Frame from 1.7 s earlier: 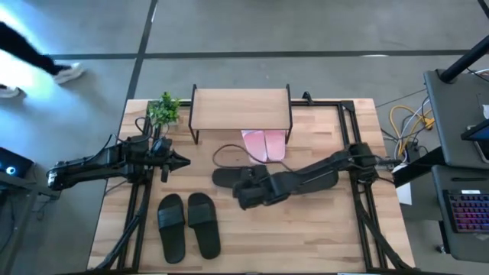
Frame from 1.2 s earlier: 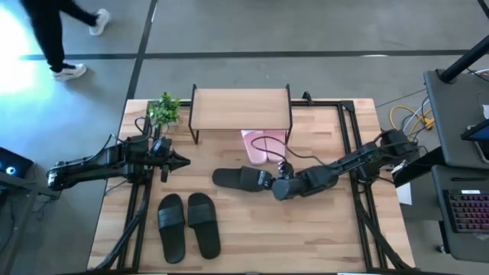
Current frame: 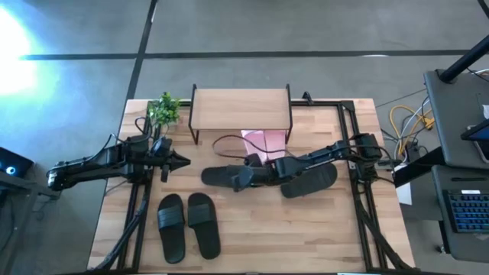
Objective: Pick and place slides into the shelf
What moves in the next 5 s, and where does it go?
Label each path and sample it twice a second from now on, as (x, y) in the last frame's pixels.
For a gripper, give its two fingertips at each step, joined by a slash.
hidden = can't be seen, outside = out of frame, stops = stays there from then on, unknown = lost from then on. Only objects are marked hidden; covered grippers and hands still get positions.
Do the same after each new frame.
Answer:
black slide sandal: (229, 176) (228, 182) (228, 187) (225, 185) (222, 182) stops
black slide sandal: (309, 180) (309, 180) (309, 180) (309, 180) (309, 180) (309, 180) (309, 180) (309, 180) (311, 172) (316, 168) (318, 173)
robot's right gripper: (240, 176)/(240, 176) (234, 175)/(234, 175) (237, 185)/(237, 185) (219, 173)/(221, 170) (227, 148)/(231, 138) (261, 181)/(267, 175) (291, 223)/(298, 220) (299, 202)/(307, 204) (300, 187)/(306, 188) (310, 150)/(317, 151) (314, 166)/(321, 167)

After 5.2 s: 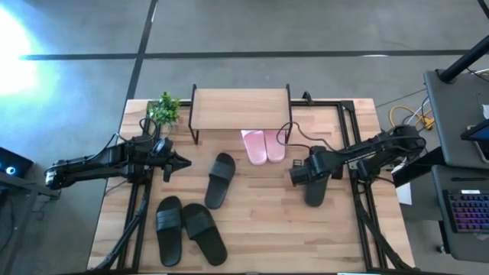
black slide sandal: (317, 176) (300, 178) (283, 180) (283, 180) (283, 180) (262, 173) (236, 165) (213, 161) (205, 170) (200, 172) (199, 176)
robot's left gripper: (191, 163)/(191, 164) (192, 163)/(192, 164) (192, 163)/(192, 164) (192, 163)/(192, 164) (192, 163)/(192, 164) (192, 163)/(192, 164) (192, 164)/(192, 165) (174, 151)/(174, 152) (171, 151)/(171, 152) (171, 152)/(171, 153) (172, 161)/(172, 162)
robot's right gripper: (310, 170)/(315, 170) (274, 190)/(278, 191) (287, 178)/(291, 178) (290, 183)/(295, 176) (287, 185)/(291, 174) (284, 168)/(286, 163) (261, 179)/(261, 179) (220, 149)/(220, 149) (211, 158)/(212, 158) (204, 166)/(210, 159) (212, 158)/(218, 150)

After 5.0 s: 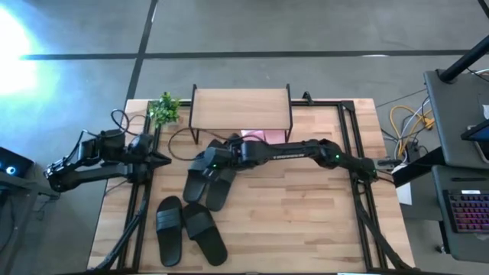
black slide sandal: (221, 183) (221, 183) (221, 183) (221, 183) (221, 183) (221, 183) (221, 183) (221, 183) (222, 178) (224, 172) (225, 166)
black slide sandal: (199, 176) (199, 176) (199, 176) (199, 176) (199, 176) (202, 172) (204, 163) stops
robot's left gripper: (172, 161)/(172, 162) (185, 173)/(185, 174) (185, 187)/(185, 187) (191, 184)/(191, 184) (182, 206)/(182, 206) (187, 201)/(188, 202) (197, 190)/(197, 191) (194, 196)/(194, 196) (186, 202)/(186, 203) stops
robot's right gripper: (212, 158)/(218, 150) (237, 171)/(242, 168) (239, 186)/(239, 186) (237, 189)/(237, 189) (236, 184)/(236, 184) (236, 165)/(236, 165) (243, 161)/(243, 161) (235, 205)/(235, 205) (222, 214)/(222, 214) (212, 213)/(212, 213) (221, 192)/(221, 192)

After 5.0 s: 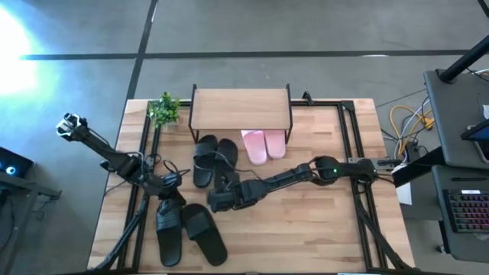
black slide sandal: (225, 166) (227, 162) (229, 157) (229, 155) (229, 154) (228, 147) (228, 143) (227, 141) stops
black slide sandal: (205, 161) (205, 159) (206, 157) (208, 146) (209, 142) (209, 142) (208, 139) (208, 136) stops
robot's left gripper: (185, 203)/(185, 204) (190, 200)/(190, 201) (199, 187)/(200, 188) (204, 170)/(204, 171) (204, 185)/(204, 186) (191, 187)/(191, 187) (194, 181)/(194, 182) (202, 171)/(203, 172) (205, 155)/(205, 156) (208, 163)/(208, 164) (193, 176)/(193, 177)
robot's right gripper: (221, 192)/(221, 192) (216, 182)/(216, 182) (226, 176)/(226, 176) (237, 179)/(237, 179) (231, 193)/(231, 193) (225, 183)/(225, 183) (222, 163)/(222, 163) (244, 177)/(244, 177) (252, 181)/(252, 181) (257, 190)/(257, 190) (229, 177)/(229, 177)

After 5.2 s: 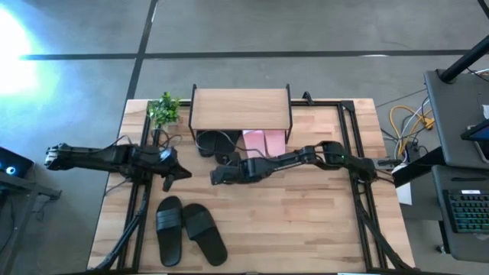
robot's left gripper: (191, 174)/(191, 175) (191, 172)/(191, 173) (191, 173)/(191, 174) (192, 173)/(192, 174) (192, 173)/(192, 174) (192, 173)/(193, 174) (192, 173)/(193, 174) (192, 174)/(192, 175) (195, 177)/(195, 177) (188, 188)/(187, 189) (181, 192)/(181, 193)
robot's right gripper: (223, 173)/(223, 173) (225, 161)/(225, 161) (221, 161)/(221, 161) (251, 176)/(251, 176) (248, 157)/(248, 157) (245, 168)/(245, 168) (275, 169)/(275, 169) (263, 170)/(263, 170) (217, 195)/(217, 195) (203, 192)/(203, 192) (229, 196)/(229, 196)

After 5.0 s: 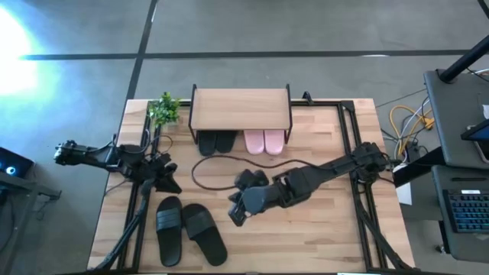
large black slide sandal: (170, 231) (170, 231) (170, 231) (170, 231) (170, 231) (170, 231) (170, 232) (169, 234) (169, 236) (174, 230) (186, 211)
robot's left gripper: (181, 192)/(181, 193) (189, 191)/(189, 191) (190, 193)/(190, 194) (184, 204)/(184, 205) (196, 195)/(196, 197) (169, 196)/(170, 199) (167, 202)/(167, 206) (169, 209)/(169, 213) (174, 214)/(173, 218) (169, 226)/(169, 226) (171, 219)/(171, 219)
robot's right gripper: (229, 196)/(229, 196) (234, 204)/(234, 204) (234, 200)/(234, 200) (234, 199)/(234, 199) (238, 203)/(238, 203) (238, 202)/(238, 202) (238, 199)/(238, 199) (238, 199)/(238, 199) (239, 199)/(239, 199) (239, 199)/(239, 199) (237, 183)/(237, 183)

